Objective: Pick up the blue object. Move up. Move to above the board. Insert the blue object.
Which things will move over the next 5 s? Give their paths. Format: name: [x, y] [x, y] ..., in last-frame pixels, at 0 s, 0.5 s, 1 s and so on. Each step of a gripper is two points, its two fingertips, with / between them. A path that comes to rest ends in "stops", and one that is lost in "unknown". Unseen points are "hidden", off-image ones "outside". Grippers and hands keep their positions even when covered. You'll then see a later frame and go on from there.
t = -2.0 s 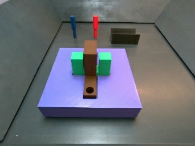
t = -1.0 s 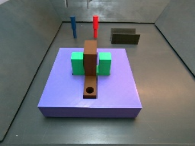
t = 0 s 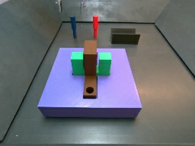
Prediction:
blue hexagonal peg: [73, 26] [73, 26] [73, 26] [73, 26] [73, 26] [70, 26] [70, 26] [71, 26] [70, 21] [69, 12] hidden
gripper: [81, 13]/[61, 11] [82, 17]/[63, 16] [81, 21]/[63, 20] [78, 22]/[60, 21] [79, 24]/[60, 23] [74, 23]/[66, 23] [74, 23]/[66, 23] [74, 23]/[65, 23] [74, 22]/[66, 21] outside outside

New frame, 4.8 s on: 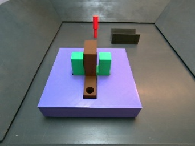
blue hexagonal peg: hidden hidden hidden hidden [85, 1] [91, 16] [96, 31] [94, 44] [89, 57] [87, 66] [86, 70]
gripper: outside outside outside outside outside [112, 15]/[88, 14] [109, 26]/[87, 25] [103, 42]/[82, 41] [99, 54]/[79, 52] [95, 66]/[77, 64] [94, 69]/[76, 66]

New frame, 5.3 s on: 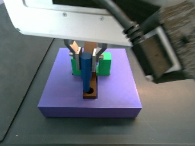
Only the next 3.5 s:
blue hexagonal peg: [86, 70] [92, 71] [90, 70] [88, 70] [89, 70] [89, 72] [91, 78] [92, 84]
gripper: [96, 68]/[77, 66] [102, 69]/[84, 66] [102, 69]/[84, 66] [97, 68]/[79, 65] [98, 68]/[80, 65] [99, 70]/[81, 67] [100, 78]/[83, 75] [101, 84]/[85, 81]

